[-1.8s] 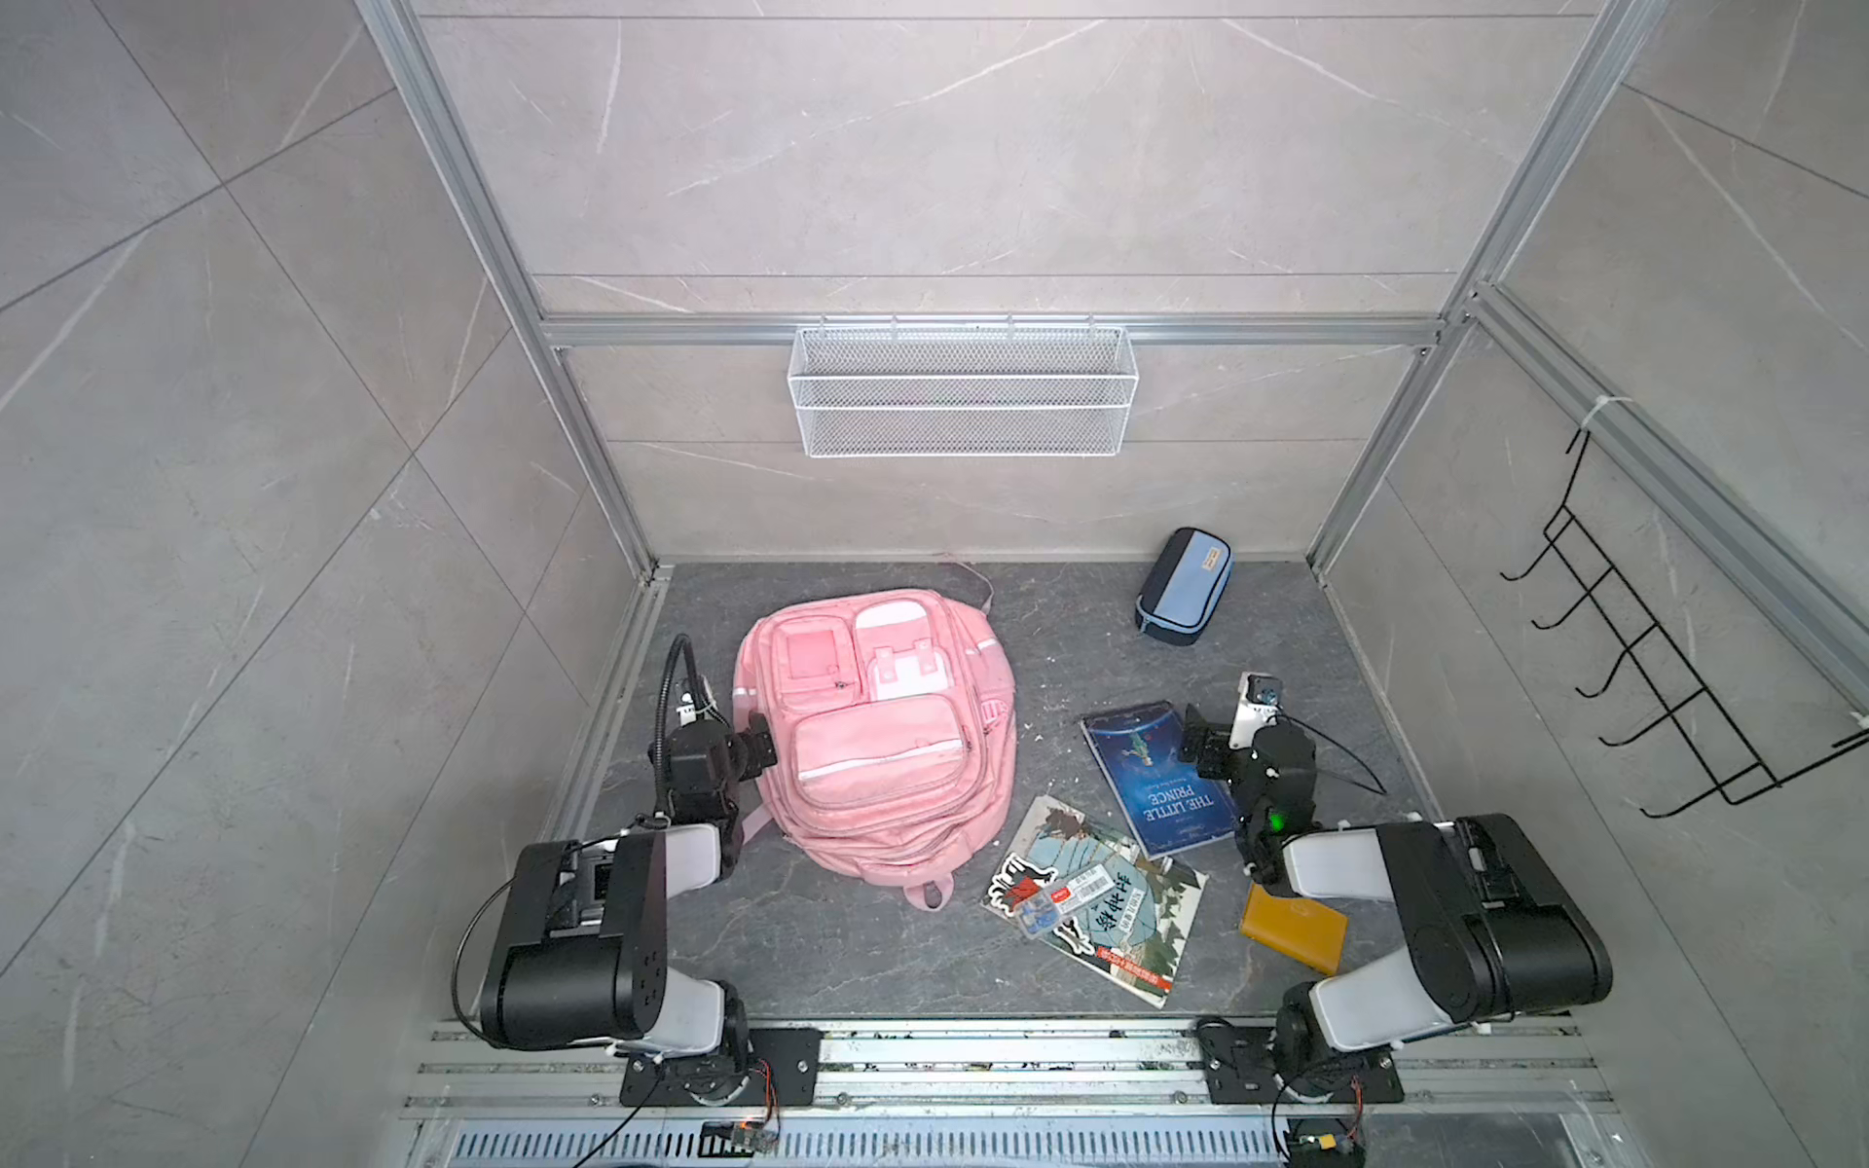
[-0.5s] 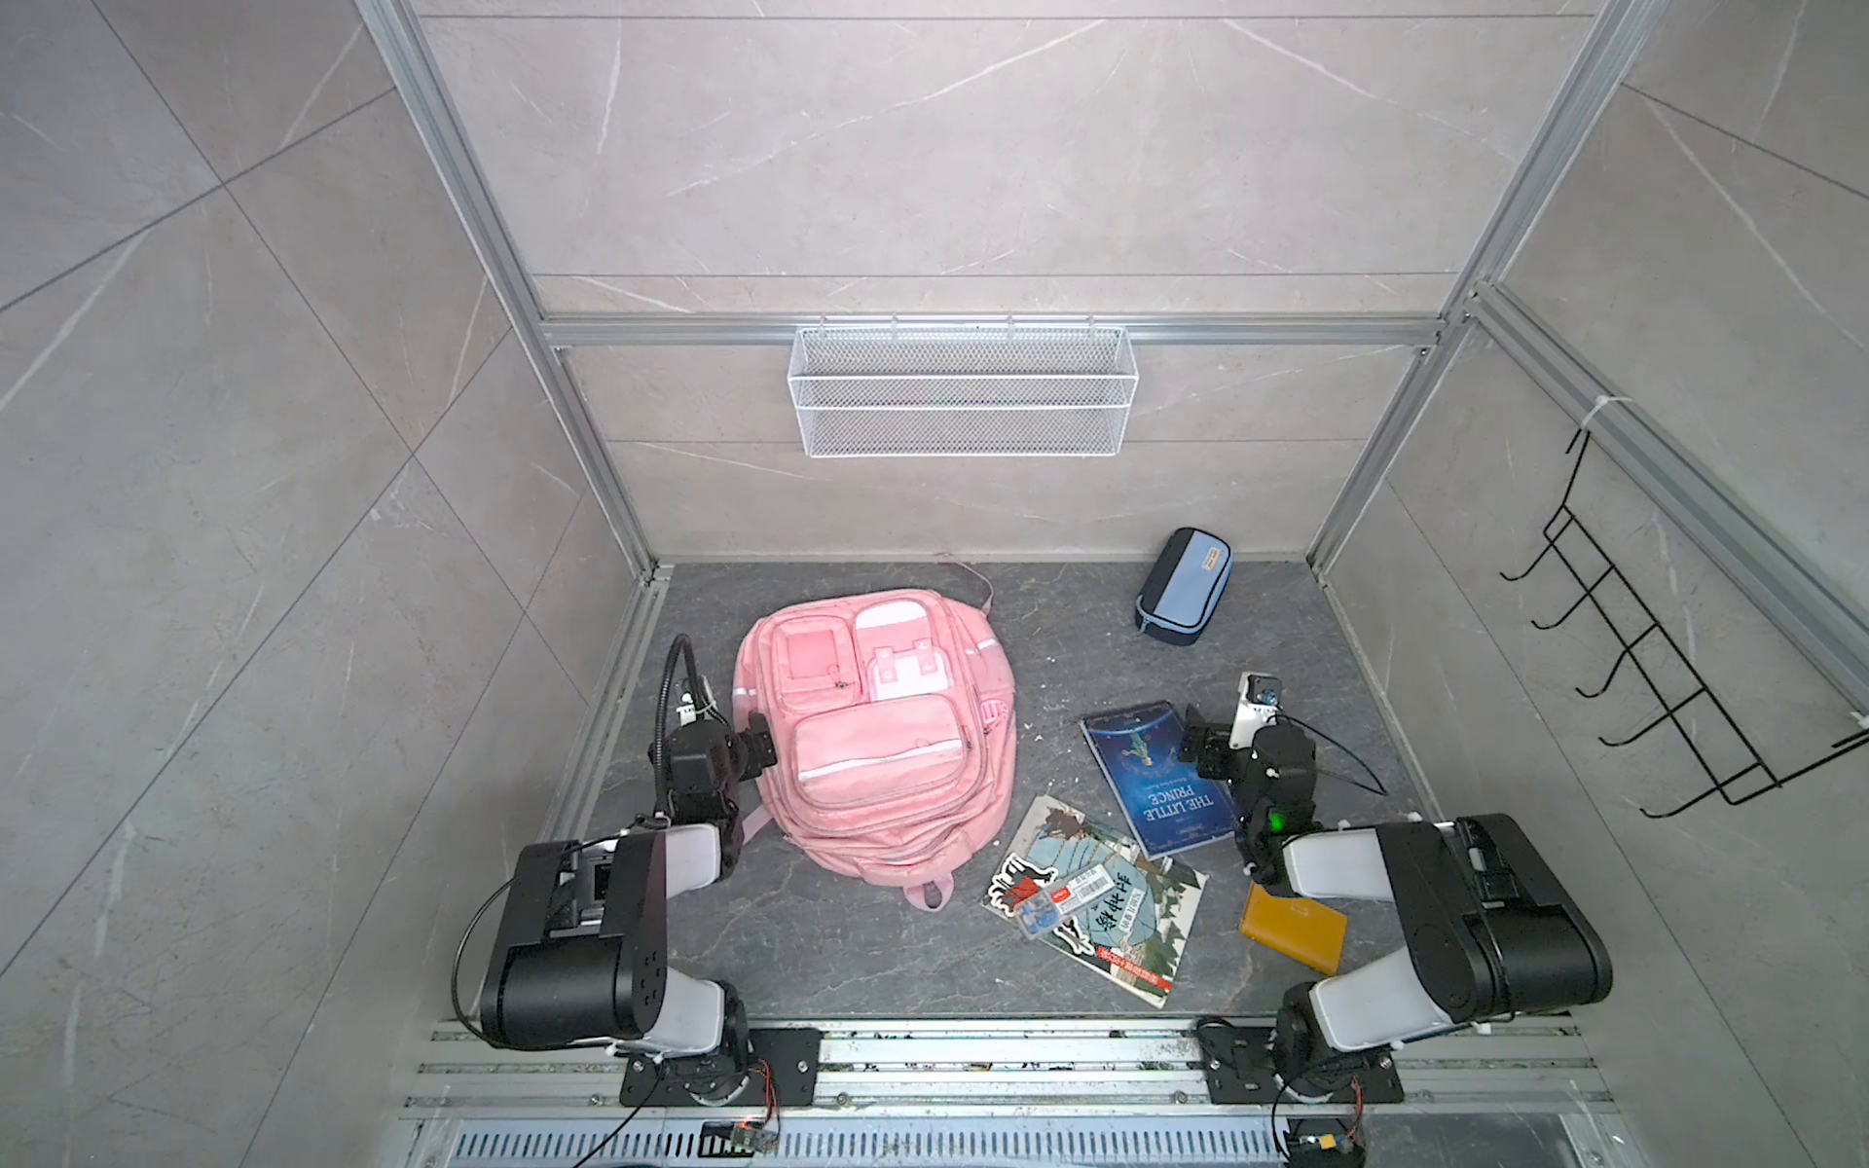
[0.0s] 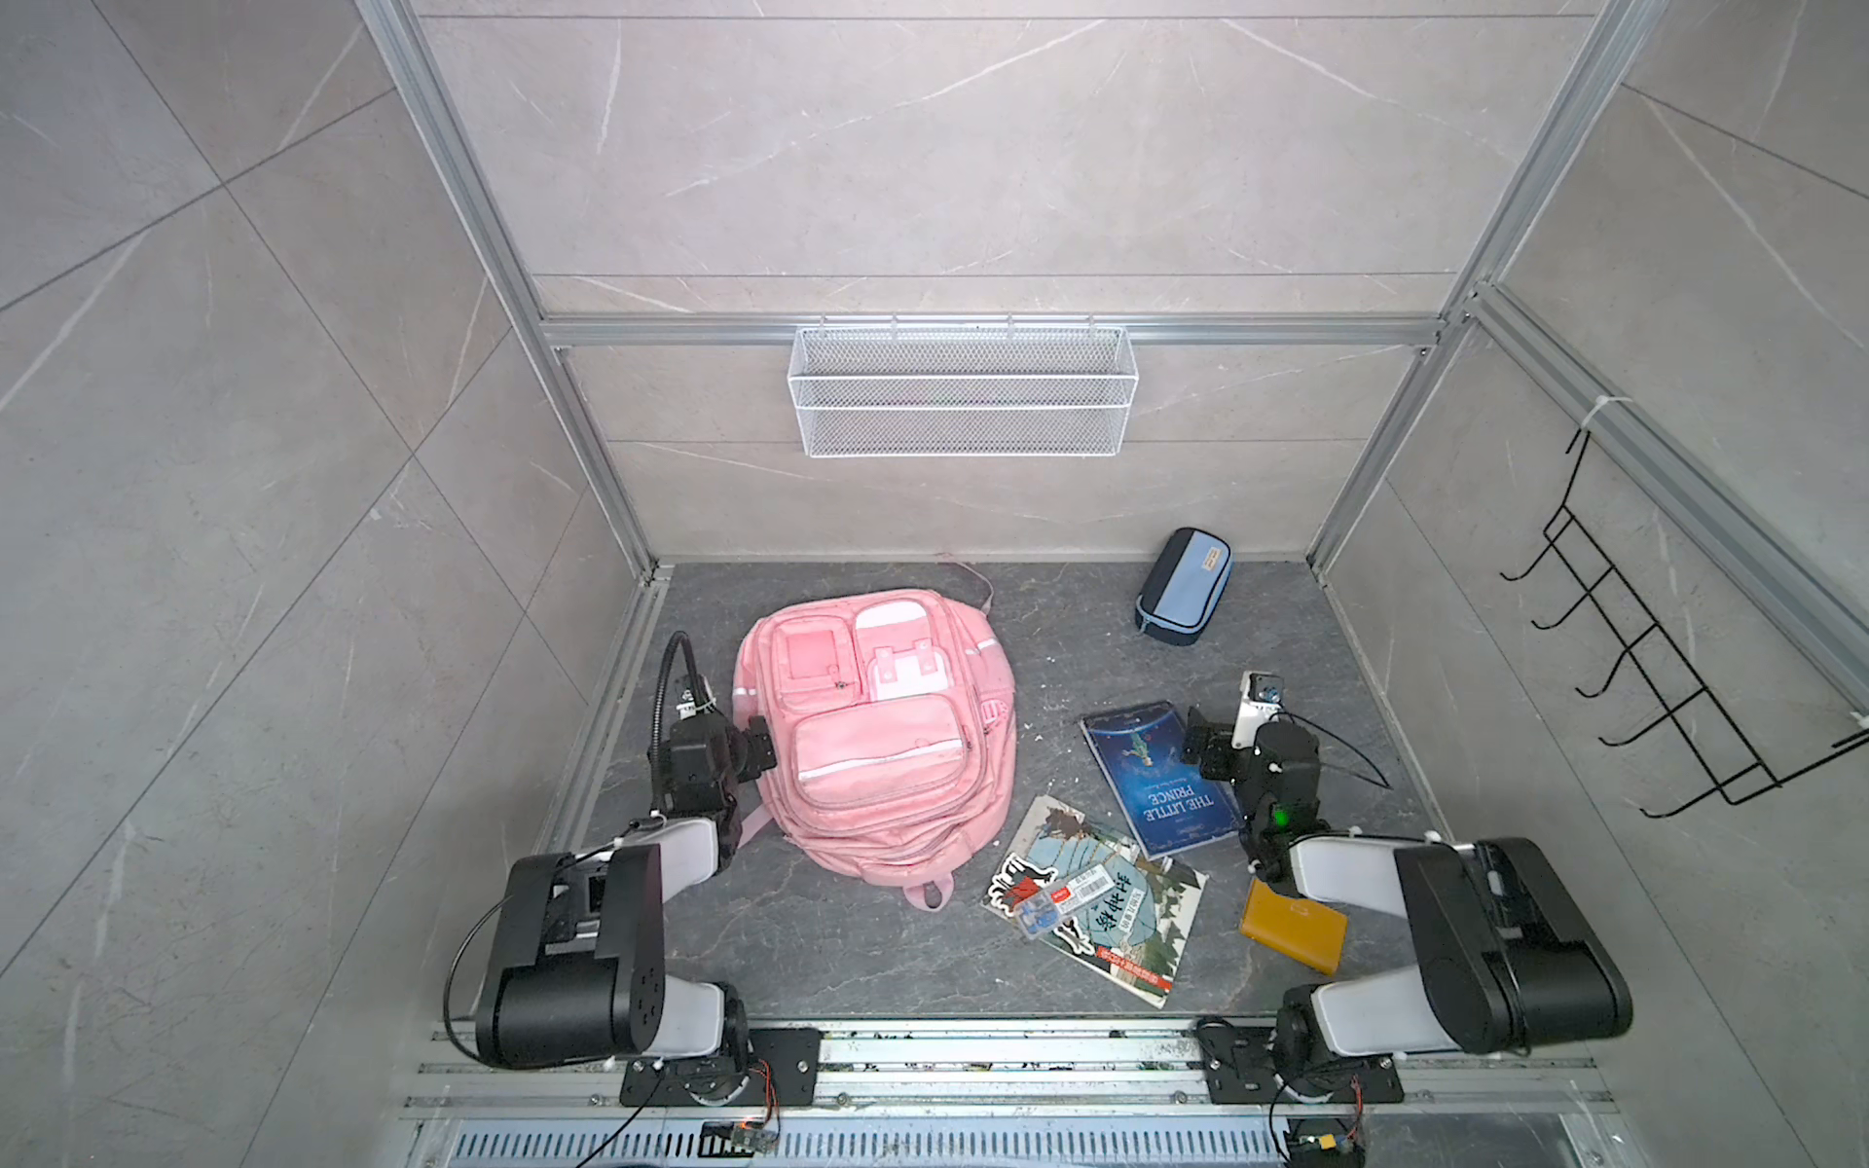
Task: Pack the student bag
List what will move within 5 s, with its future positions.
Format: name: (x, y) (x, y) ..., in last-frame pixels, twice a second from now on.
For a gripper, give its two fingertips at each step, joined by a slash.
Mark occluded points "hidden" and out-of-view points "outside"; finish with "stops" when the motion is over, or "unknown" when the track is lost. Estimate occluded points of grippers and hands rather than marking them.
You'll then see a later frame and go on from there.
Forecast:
left gripper: (774, 756)/(762, 721) (800, 704)/(789, 663) (934, 783)/(934, 733) (978, 797)/(986, 764) (998, 805)/(1012, 784) (964, 789)/(977, 771) (962, 775)/(972, 763) (944, 735)/(950, 725) (926, 685)/(929, 673) (923, 663)/(926, 652) (933, 679)/(935, 665)
right gripper: (1180, 756)/(1188, 715) (1183, 672)/(1200, 631) (1098, 689)/(1104, 642) (1092, 697)/(1099, 651) (1083, 707)/(1093, 661) (1065, 701)/(1080, 656) (1049, 709)/(1065, 666) (1034, 727)/(1053, 687) (1011, 725)/(1027, 698) (992, 724)/(1002, 708) (997, 726)/(1008, 710)

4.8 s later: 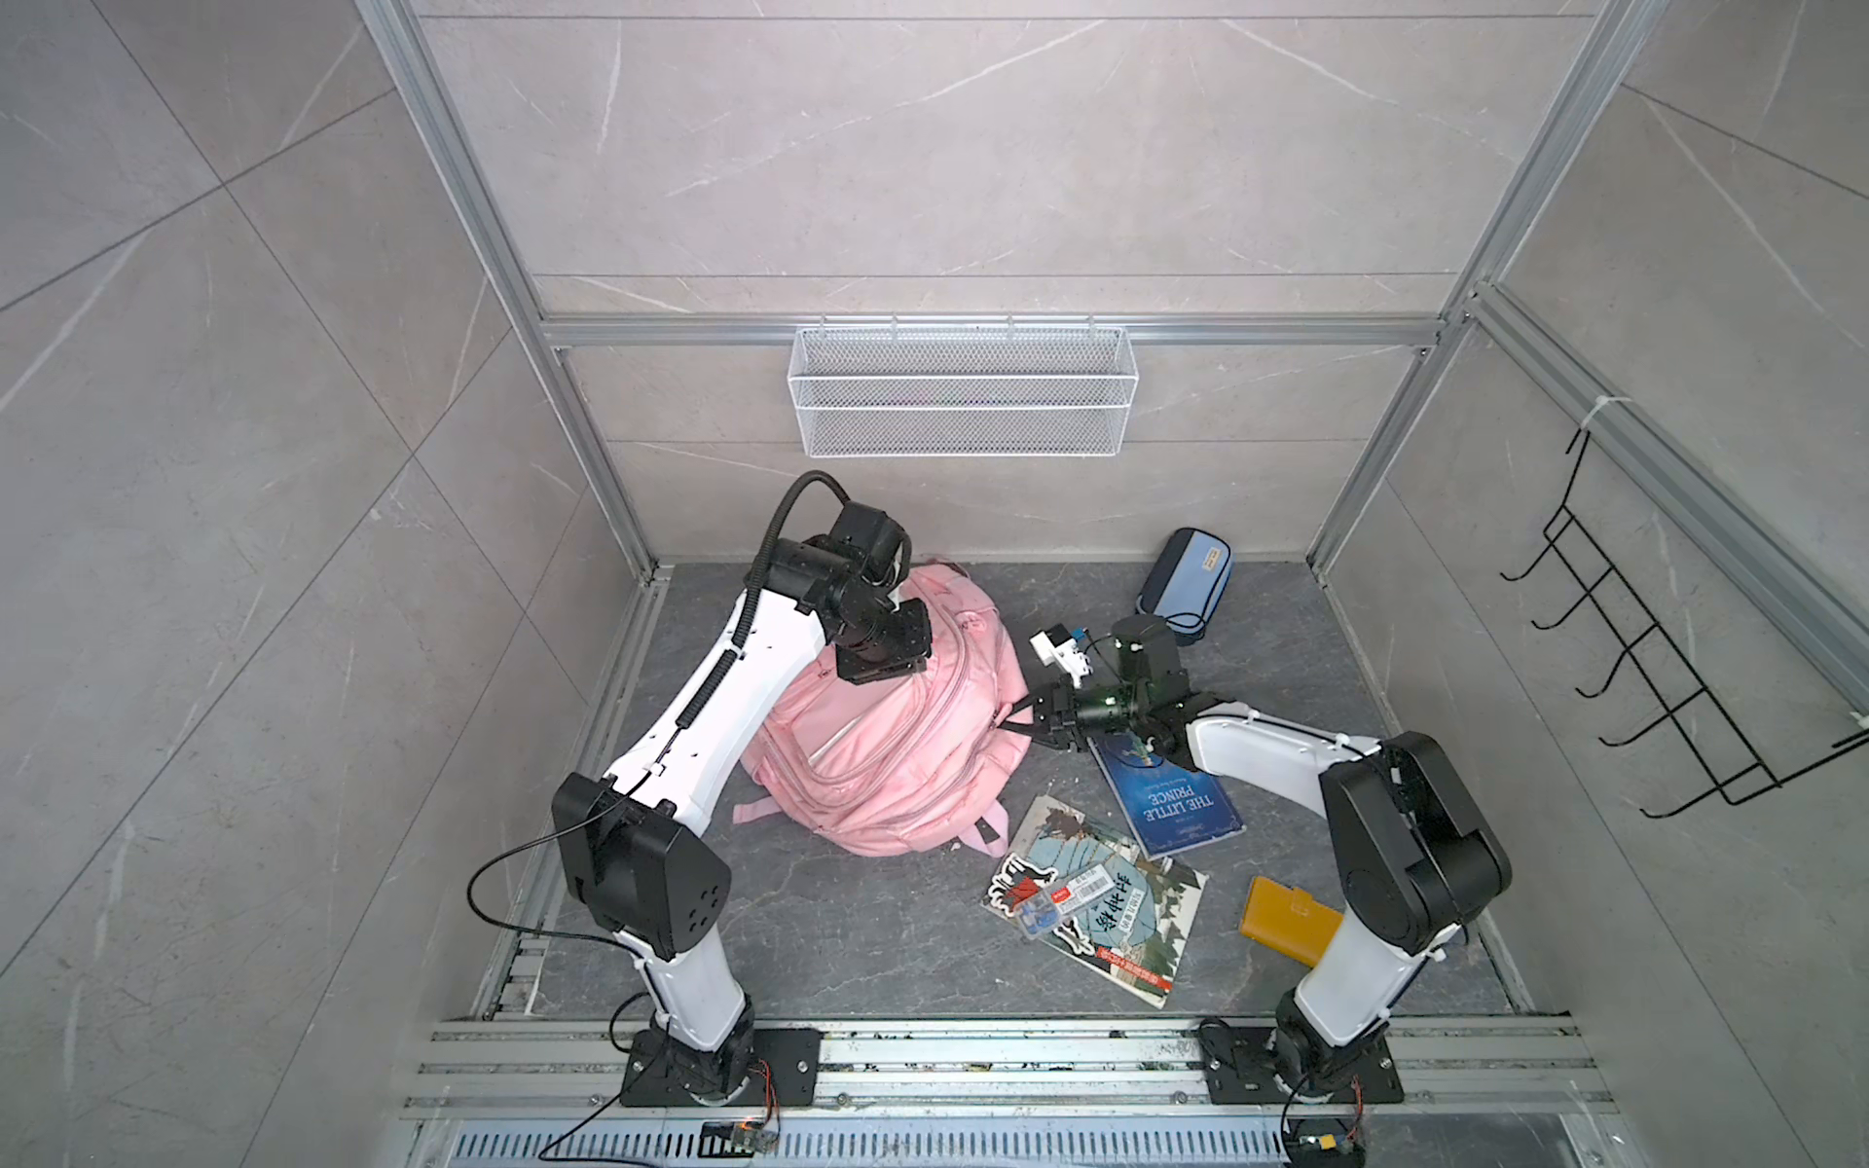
pink backpack: (885, 715) (895, 720) (900, 723) (891, 717) (893, 709) (888, 715) (875, 745) (873, 776) (873, 785) stops
left gripper: (923, 660)/(926, 648) (947, 709)/(950, 690) (967, 748)/(970, 726) (964, 747)/(970, 732) (941, 737)/(946, 724) (905, 724)/(908, 712) (902, 739)/(905, 729) (915, 764)/(918, 756) (922, 770)/(925, 761) stops
right gripper: (996, 727)/(1008, 710) (999, 725)/(1008, 710) (1000, 723)/(1005, 709) (992, 715)/(995, 705) (986, 710)/(989, 701) (993, 720)/(998, 710) (1009, 735)/(1015, 723) (991, 745)/(996, 731) (980, 765)/(986, 749) stops

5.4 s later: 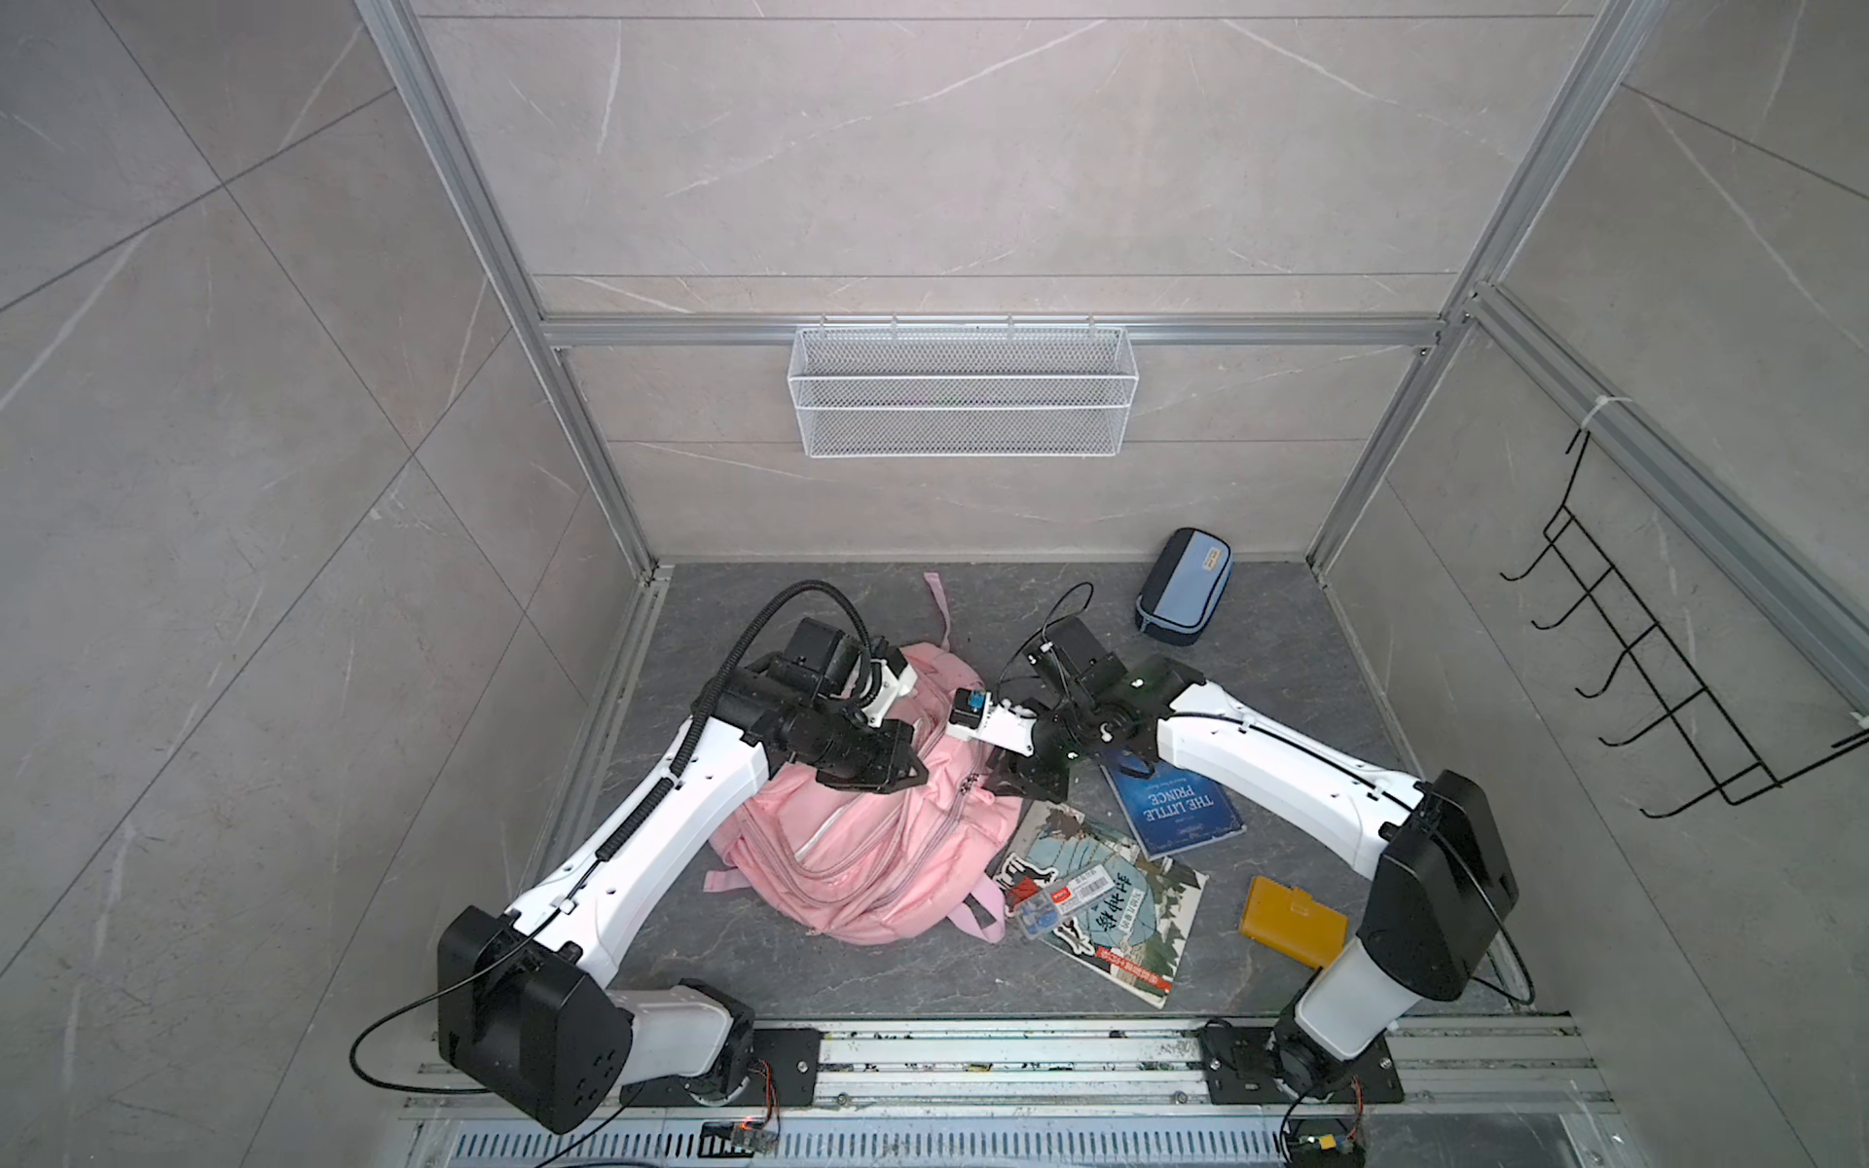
pink backpack: (873, 794) (873, 794) (879, 790) (882, 797) (876, 794) (867, 791) (867, 791) (867, 791) (860, 777) (854, 753) (855, 729)
left gripper: (926, 780)/(929, 771) (923, 780)/(926, 771) (929, 775)/(932, 767) (932, 785)/(934, 777) (926, 774)/(929, 765) (923, 771)/(926, 762) (925, 771)/(928, 762) (928, 771)/(931, 762) (931, 748)/(934, 739) (929, 702)/(932, 693) (901, 636)/(901, 627)
right gripper: (981, 785)/(984, 774) (978, 783)/(981, 771) (997, 726)/(1000, 715) (993, 698)/(996, 686) (993, 715)/(999, 704) (981, 783)/(987, 771) (973, 788)/(979, 776) (975, 788)/(978, 777) (973, 779)/(976, 770) (968, 800)/(971, 791) (946, 818)/(949, 809)

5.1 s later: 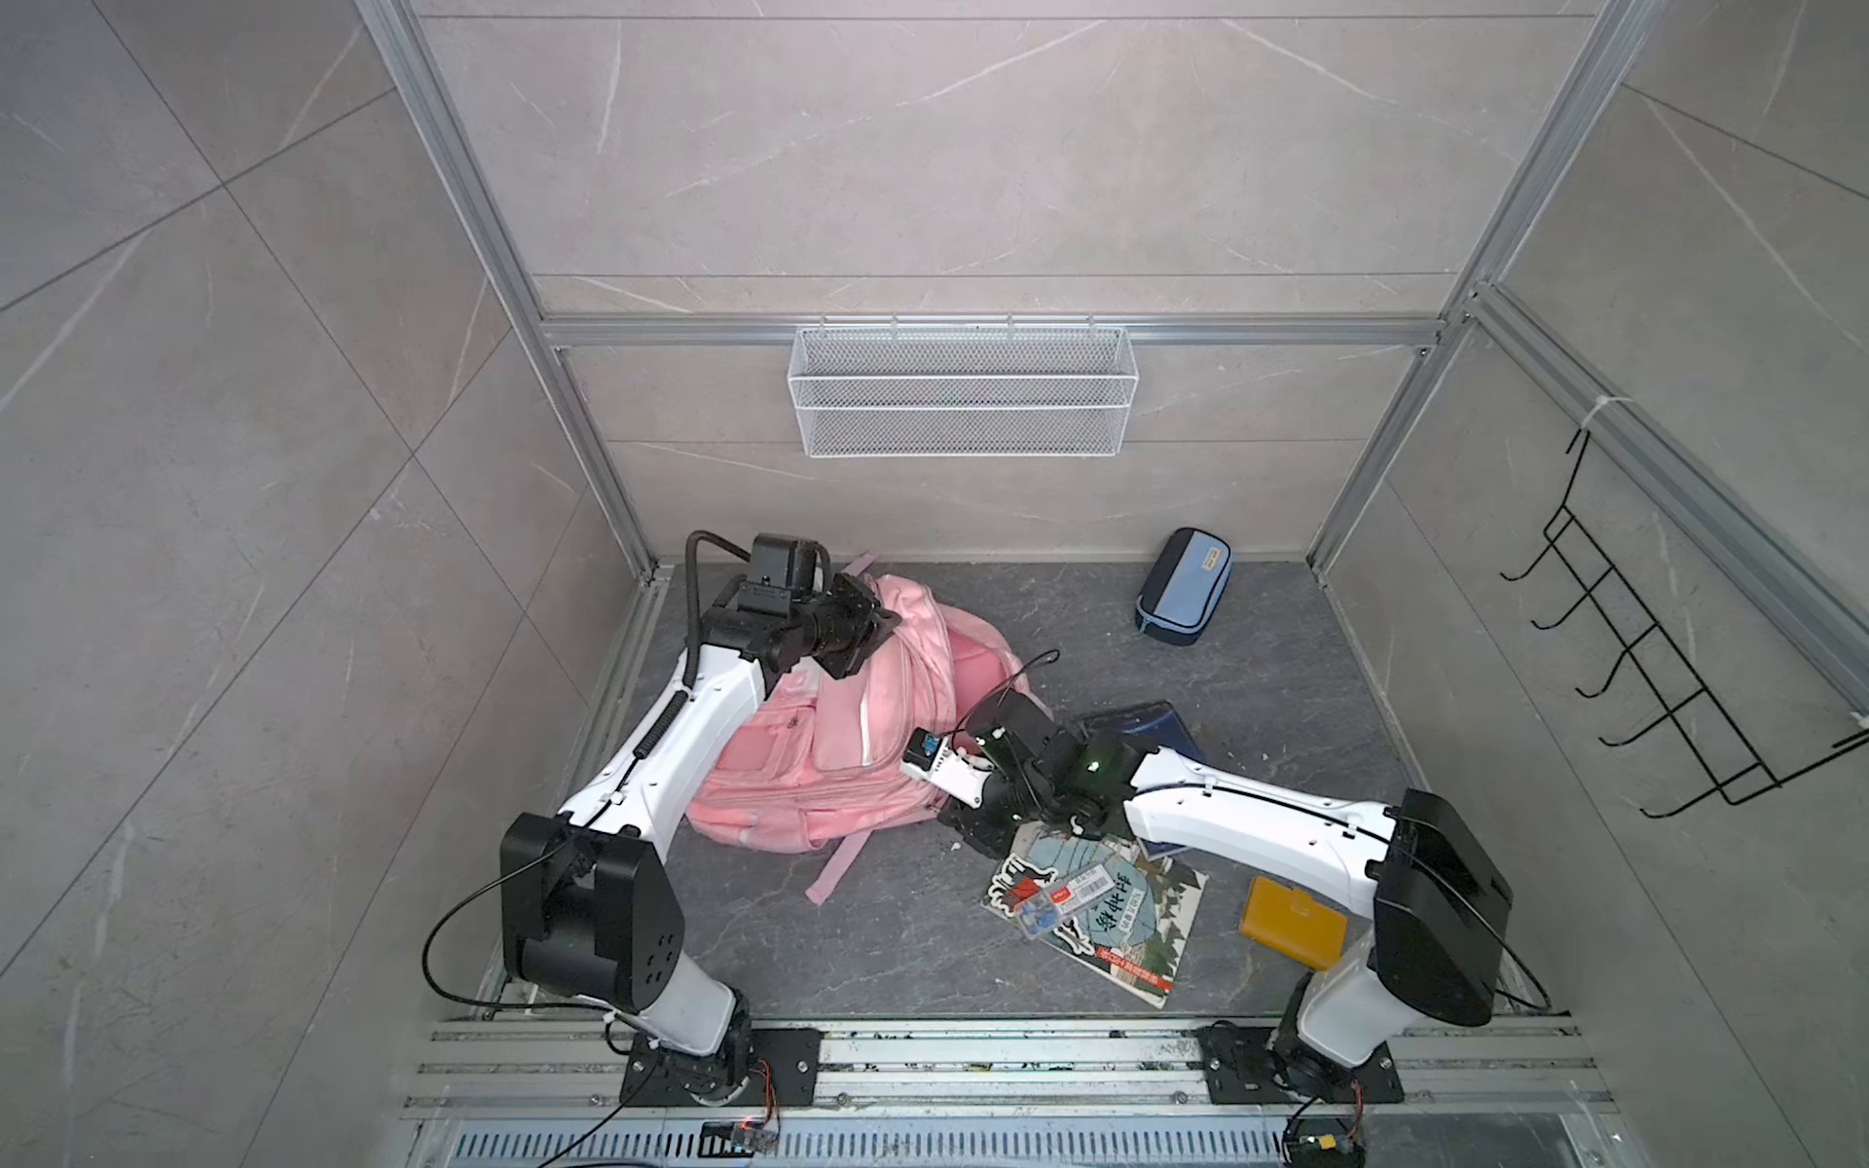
pink backpack: (856, 724) (900, 680) (908, 692) (839, 743) (804, 736) (789, 727) stops
small clear stationery case: (1066, 899) (1066, 899) (1066, 899) (1066, 899) (1066, 899) (1066, 899) (1066, 899) (1059, 887) (1024, 823) hidden hidden
blue Little Prince book: (1159, 777) (1159, 777) (1159, 777) (1159, 777) (1160, 777) (1168, 774) (1190, 764) stops
left gripper: (894, 622)/(894, 613) (894, 566)/(894, 558) (900, 575)/(900, 566) (900, 648)/(900, 638) (913, 718)/(918, 702) (988, 892)/(1011, 863) (1055, 922)/(1087, 894) (1063, 916)/(1093, 895) (1035, 840)/(1054, 827) (1023, 861)/(1044, 841) (1041, 909)/(1057, 885)
right gripper: (940, 821)/(943, 812) (926, 823)/(929, 815) (946, 818)/(952, 809) (1022, 770)/(1030, 751) (1040, 813)/(1051, 783) (1075, 803)/(1086, 771) (1119, 778)/(1127, 749) (1154, 773)/(1161, 744) (1143, 781)/(1154, 755) (1118, 797)/(1130, 769) (1101, 825)/(1112, 797)

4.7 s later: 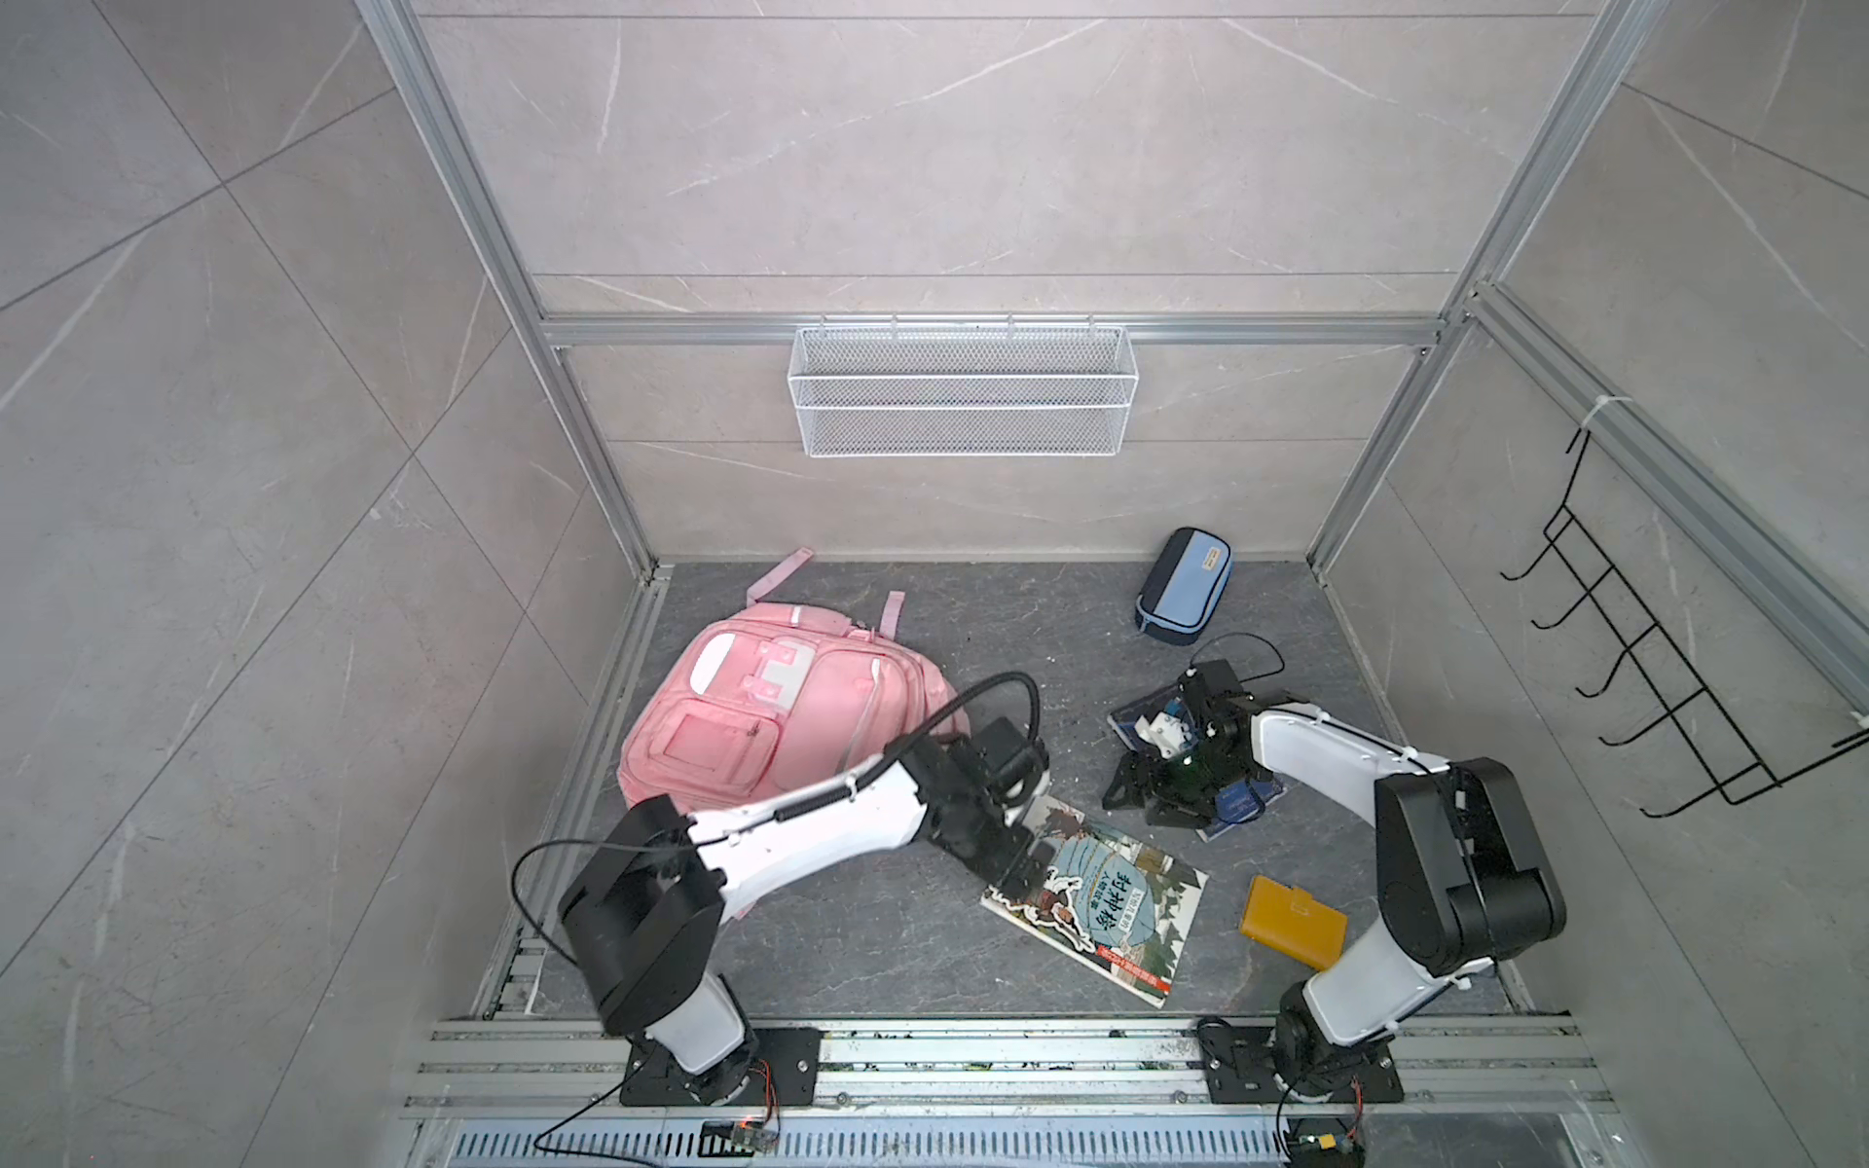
illustrated picture book: (1095, 899) (1110, 914) (1119, 920) (1102, 837) (1053, 704) (1013, 645) (1006, 694) (1005, 715) (1016, 724) (1022, 733) (972, 710)
left gripper: (1025, 896)/(1048, 870) (1052, 917)/(1063, 895) (1068, 906)/(1072, 889) (1051, 815)/(1052, 802) (993, 699)/(993, 689) (943, 635)/(943, 622) (926, 631)/(926, 607) (987, 657)/(987, 642) (990, 683)/(990, 672) (990, 701)/(990, 692) (940, 686)/(940, 677)
right gripper: (1104, 806)/(1116, 777) (1100, 837)/(1109, 810) (1103, 857)/(1109, 836) (1088, 783)/(1089, 770) (1048, 653)/(1048, 644) (1013, 596)/(1013, 587) (991, 647)/(991, 638) (987, 669)/(987, 660) (996, 680)/(996, 672) (996, 695)/(999, 683) (1095, 651)/(1101, 639)

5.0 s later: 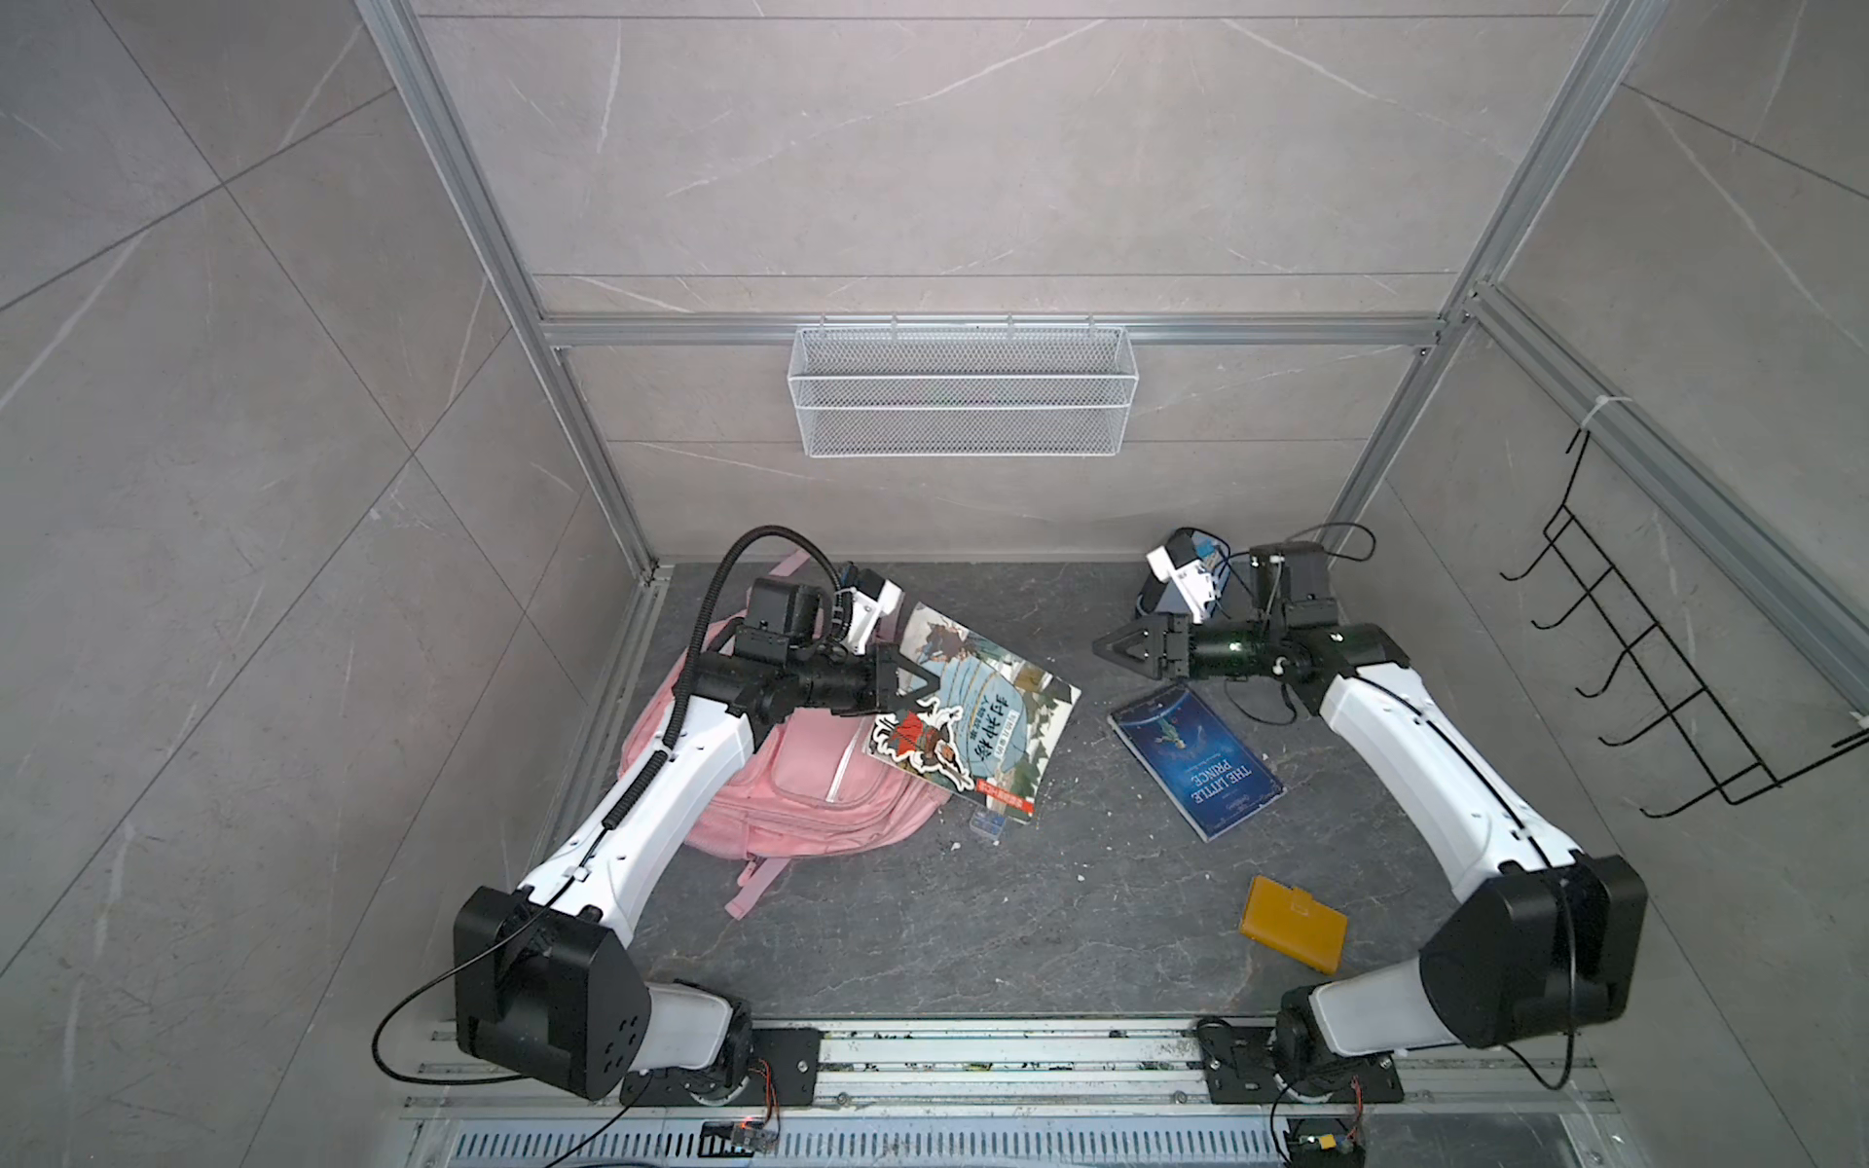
pink backpack: (789, 727) (789, 727) (789, 727) (789, 727) (789, 727) (789, 727) (814, 732) (867, 733) (882, 730) (886, 728) (873, 736)
illustrated picture book: (972, 710) (984, 648) (989, 636) (1031, 644) (1075, 659) (1086, 679) (1065, 687) (976, 712) hidden hidden hidden
left gripper: (940, 686)/(940, 677) (937, 631)/(937, 622) (940, 621)/(940, 612) (933, 670)/(934, 647) (926, 726)/(932, 692) (929, 745)/(943, 729) (880, 676)/(882, 665) (886, 653)/(886, 644) (899, 646)/(899, 637) (907, 641)/(907, 632) (898, 658)/(898, 649)
right gripper: (1095, 651)/(1101, 639) (1075, 663)/(1083, 648) (1048, 639)/(1049, 629) (1070, 639)/(1070, 631) (1100, 650)/(1100, 641) (1108, 670)/(1108, 661) (1096, 679)/(1096, 670) (1001, 701)/(1001, 693) (957, 708)/(957, 699) (935, 710)/(935, 700) (1005, 698)/(1009, 681)

